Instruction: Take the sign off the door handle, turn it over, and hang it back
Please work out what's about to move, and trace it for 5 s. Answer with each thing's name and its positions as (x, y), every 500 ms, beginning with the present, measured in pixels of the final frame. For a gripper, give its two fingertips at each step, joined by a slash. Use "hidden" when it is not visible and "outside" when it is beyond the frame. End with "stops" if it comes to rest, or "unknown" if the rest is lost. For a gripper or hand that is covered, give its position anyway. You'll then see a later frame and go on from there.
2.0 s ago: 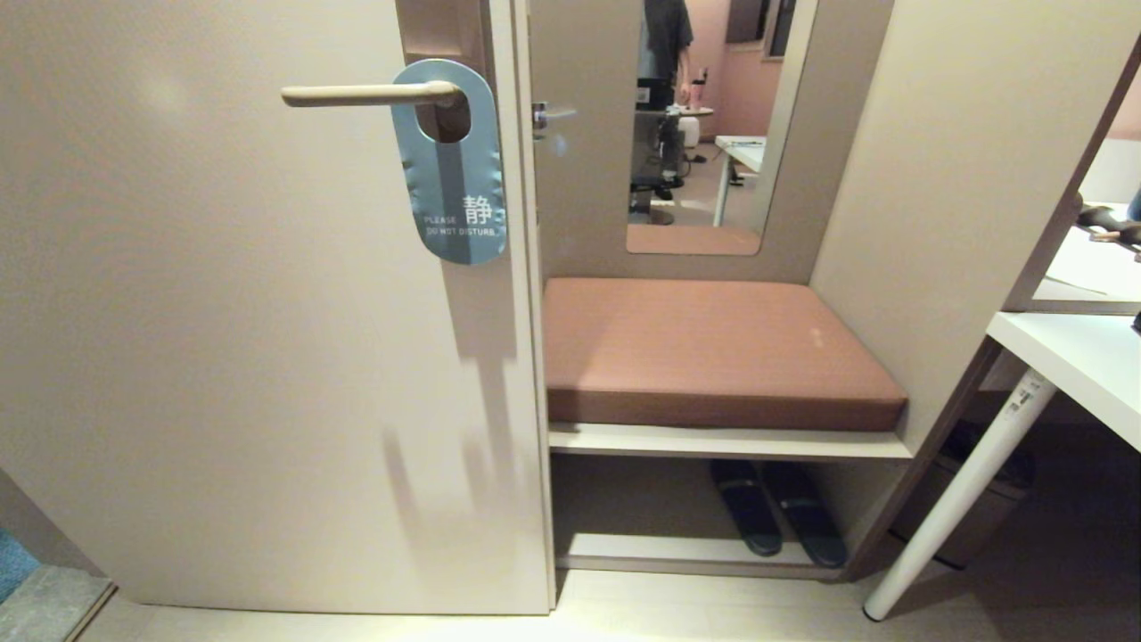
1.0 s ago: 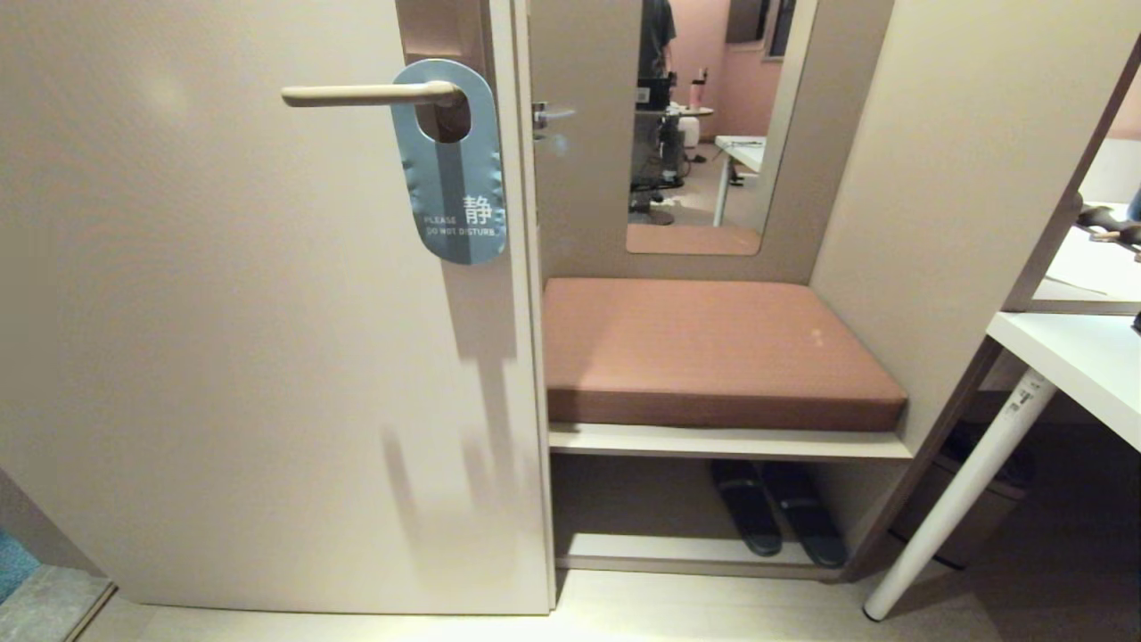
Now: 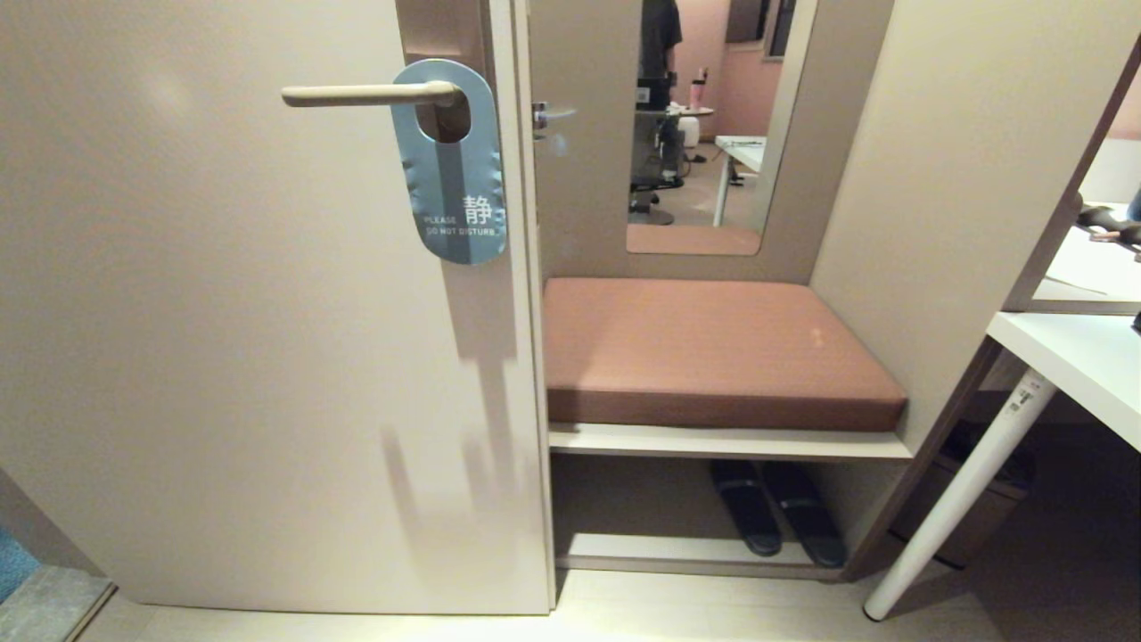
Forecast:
blue do-not-disturb sign: (451, 164) (502, 164) (572, 163) (636, 162) stops
robot's right gripper: outside outside outside outside outside outside outside outside outside outside (1029, 175)/(1030, 175)

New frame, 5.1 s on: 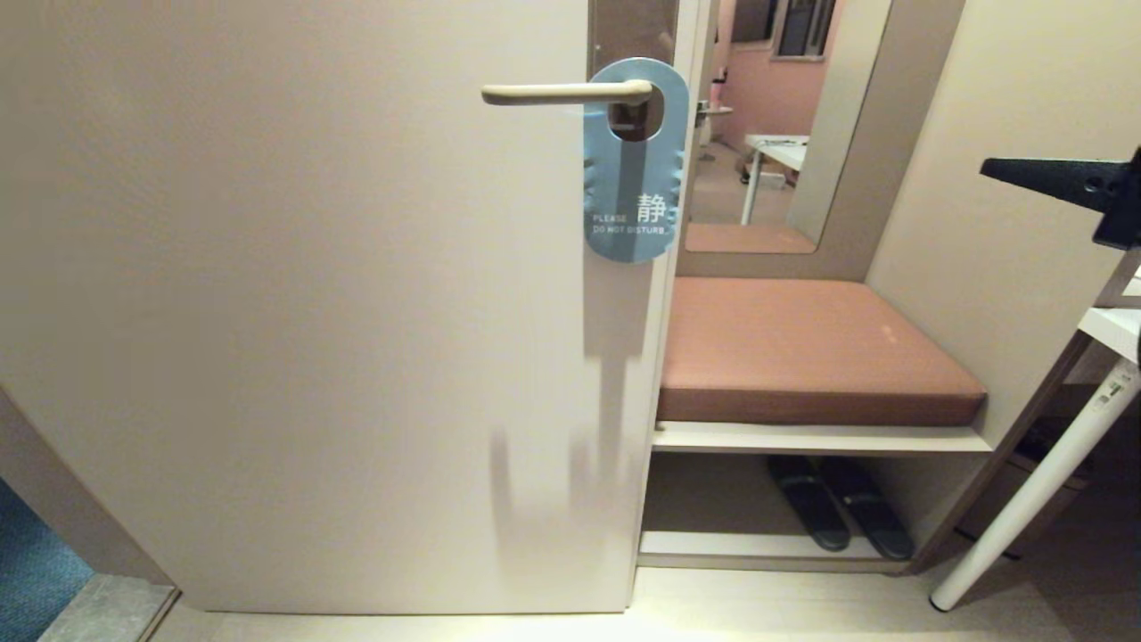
robot's right gripper: (982, 161)/(983, 161) (860, 171)/(860, 171) (776, 179)/(776, 179) (709, 194)/(709, 193) (689, 206)/(690, 205) (694, 201)/(694, 201) (707, 208)/(708, 207) (713, 209)/(715, 197) (711, 222)/(716, 191) (702, 235)/(706, 197) (683, 234)/(689, 193)

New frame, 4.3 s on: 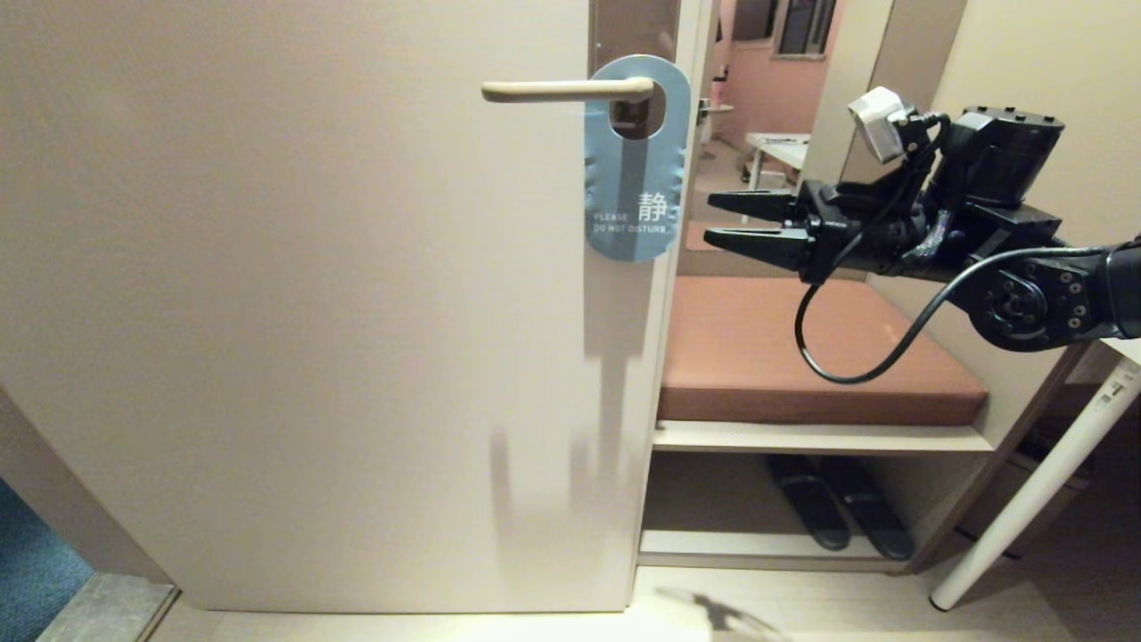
robot's right gripper: (707, 229)/(712, 194) (689, 236)/(695, 196) (671, 239)/(678, 198) (659, 244)/(667, 202) (652, 246)/(659, 202) (644, 250)/(651, 204) (649, 254)/(652, 206) (649, 251)/(651, 202) (623, 242)/(628, 192) (606, 252)/(612, 203) (599, 238)/(605, 189)

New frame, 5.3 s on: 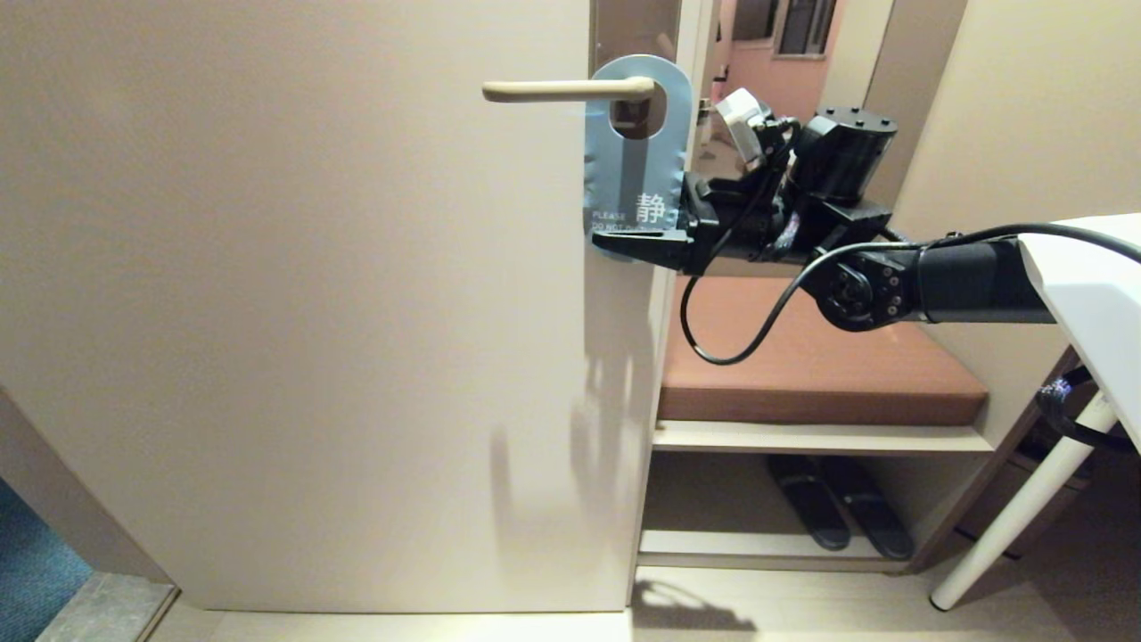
robot's right gripper: (593, 232)/(600, 183) (587, 234)/(594, 183) (587, 231)/(594, 181) (588, 230)/(596, 180) (590, 215)/(594, 190) (592, 204)/(593, 199) (593, 202)/(594, 197) (596, 203)/(597, 197) (601, 214)/(602, 208) (600, 207)/(602, 201) (599, 202)/(601, 196)

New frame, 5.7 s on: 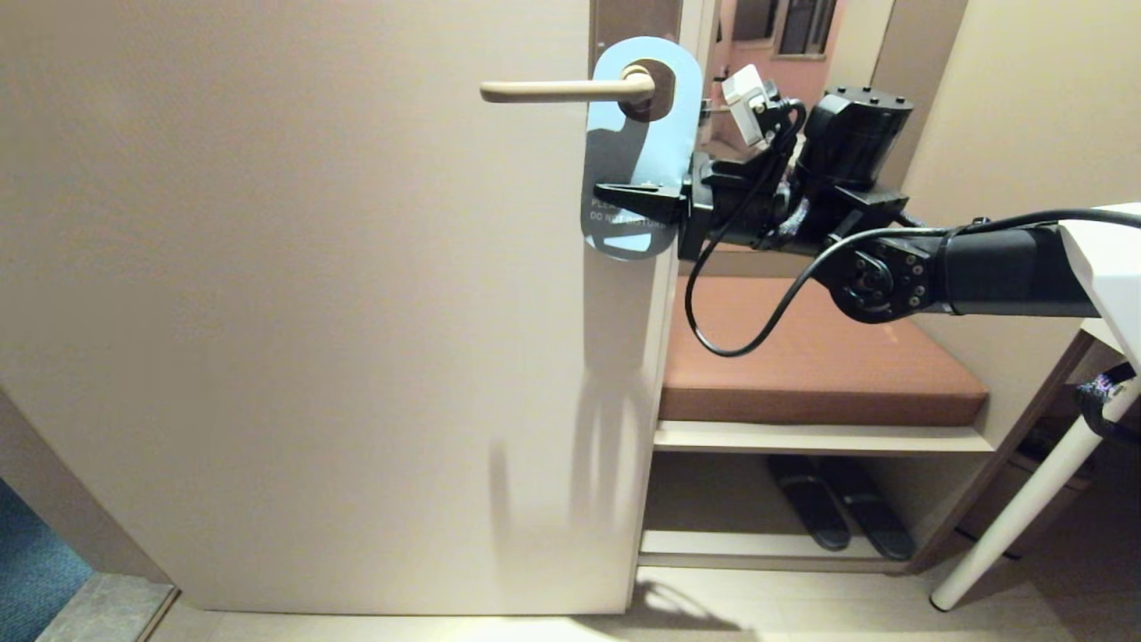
blue do-not-disturb sign: (638, 150) (637, 152) (644, 153) (637, 151) (630, 149) (626, 148) (625, 150) (620, 150) (616, 153) (614, 149) (616, 139)
robot's right gripper: (597, 185)/(599, 180) (595, 183)/(597, 179) (598, 185)/(602, 181) (589, 182)/(594, 178) (580, 182)/(585, 178) (580, 180)/(588, 176) (585, 181)/(593, 177) (572, 183)/(581, 179) (565, 189)/(575, 185) (563, 177)/(572, 173) (565, 168)/(575, 164)

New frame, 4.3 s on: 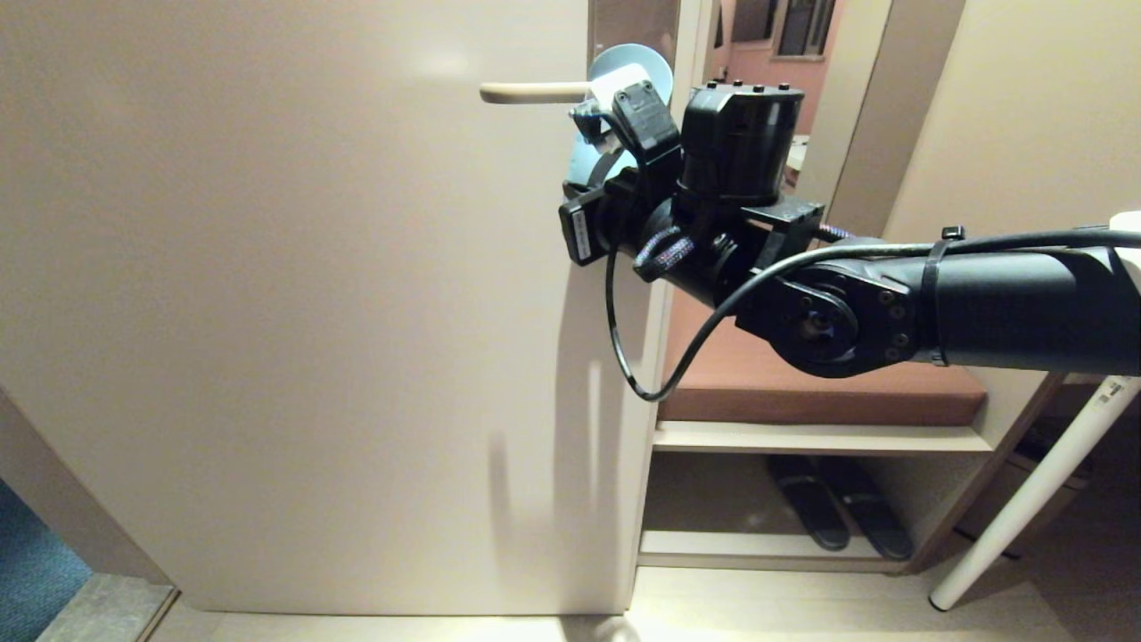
blue do-not-disturb sign: (613, 153) (617, 140) (615, 140) (610, 141) (600, 142) (587, 144) (575, 138) (562, 137) (549, 139) (539, 144) (528, 152)
robot's right gripper: (564, 184)/(573, 180) (564, 170)/(574, 166) (568, 174)/(578, 168) (578, 175)/(587, 169) (573, 178)/(582, 173) (571, 170)/(580, 165) (558, 159)/(568, 154) (539, 169)/(548, 164) (522, 160)/(531, 155) (513, 168)/(522, 163) (506, 175)/(515, 170)

